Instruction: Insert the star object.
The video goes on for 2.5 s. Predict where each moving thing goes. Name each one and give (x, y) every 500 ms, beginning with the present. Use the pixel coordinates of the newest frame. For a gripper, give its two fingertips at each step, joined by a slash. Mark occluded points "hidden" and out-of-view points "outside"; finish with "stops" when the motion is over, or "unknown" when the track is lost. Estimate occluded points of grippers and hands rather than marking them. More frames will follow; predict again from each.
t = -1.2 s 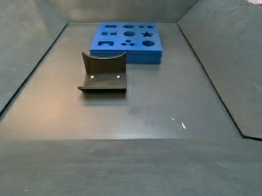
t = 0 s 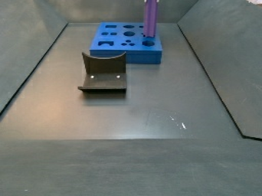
purple star peg: (151, 15) (149, 14) (149, 14) (152, 14) (152, 17) (153, 22)
blue board with shaped holes: (126, 43) (126, 43) (126, 43) (129, 42) (130, 42) (131, 41)
robot gripper: (145, 2)/(158, 2) (143, 2)/(156, 2) (143, 2)/(156, 2) (146, 2)/(159, 2) (147, 7)/(159, 8) (148, 16)/(160, 16)

